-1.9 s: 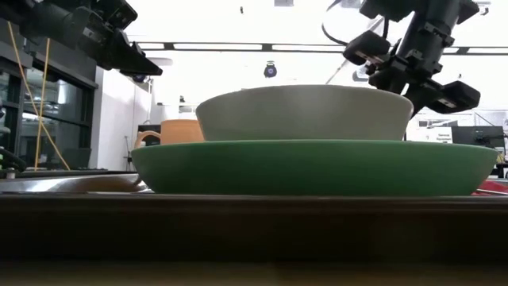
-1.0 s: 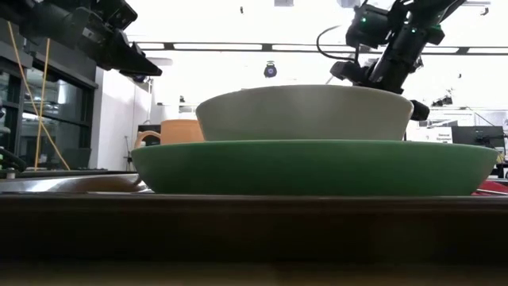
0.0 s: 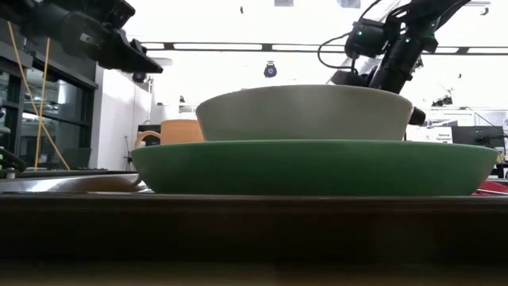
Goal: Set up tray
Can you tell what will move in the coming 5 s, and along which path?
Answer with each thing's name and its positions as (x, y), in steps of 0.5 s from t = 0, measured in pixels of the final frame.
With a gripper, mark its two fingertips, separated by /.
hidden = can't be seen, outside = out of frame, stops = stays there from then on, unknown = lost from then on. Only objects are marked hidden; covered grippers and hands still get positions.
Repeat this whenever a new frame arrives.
robot's left gripper: (163, 71)/(158, 69) (169, 61)/(164, 60) (167, 72)/(162, 71) (165, 76)/(160, 75) (163, 80)/(158, 79) stops
robot's right gripper: (351, 139)/(357, 142) (349, 154)/(354, 157) (358, 160)/(365, 163) (351, 156)/(357, 159) (336, 151)/(342, 153) (348, 159)/(354, 159) (355, 169)/(362, 170) (351, 177)/(357, 177) (354, 189)/(360, 189) stops

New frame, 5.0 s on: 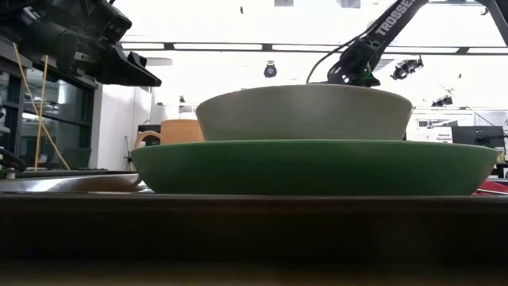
metal utensil: hidden hidden hidden hidden hidden hidden hidden hidden hidden (371, 141) (392, 137)
robot's left gripper: (162, 83)/(156, 82) (162, 83)/(156, 82) (162, 83)/(156, 82) (162, 83)/(156, 82) (162, 83)/(156, 82) (161, 83)/(156, 82) (158, 89)/(152, 88) (156, 92)/(150, 91) (153, 93)/(146, 93) (150, 96)/(142, 96) (146, 97)/(138, 97)
robot's right gripper: (357, 190)/(360, 189) (357, 189)/(357, 189) (353, 188)/(353, 188) (345, 179)/(346, 179) (337, 161)/(338, 161) (340, 157)/(340, 157) (338, 156)/(338, 156) (338, 155)/(338, 155) (343, 153)/(343, 153) (357, 151)/(358, 151) (370, 148)/(370, 148)

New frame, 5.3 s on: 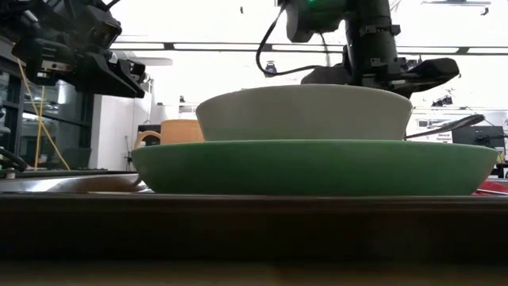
grey bowl: (304, 127) (304, 127) (304, 127) (305, 121) (307, 116) (305, 117) (301, 121) (298, 126) stops
metal utensil: (405, 135) (418, 135) hidden hidden hidden hidden hidden hidden hidden hidden hidden
robot's right gripper: (383, 149)/(384, 149) (392, 148)/(392, 148) (404, 173)/(405, 173) (401, 173)/(401, 173) (416, 196)/(416, 196) (416, 197)/(417, 197) (411, 194)/(417, 194) (409, 194)/(420, 193) (391, 161)/(401, 162) (430, 125)/(440, 125) outside

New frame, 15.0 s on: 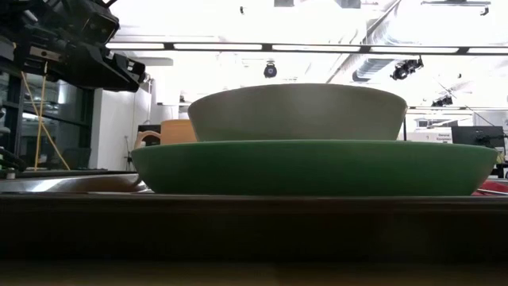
knife with wooden handle: hidden hidden hidden hidden hidden (503, 133) (495, 135) (487, 138) (475, 147) (459, 168) (452, 169)
robot's right gripper: outside outside outside outside outside outside (500, 121)/(504, 122) (475, 124)/(479, 125) (490, 141)/(495, 142) (479, 168)/(483, 169) (476, 173)/(480, 174)

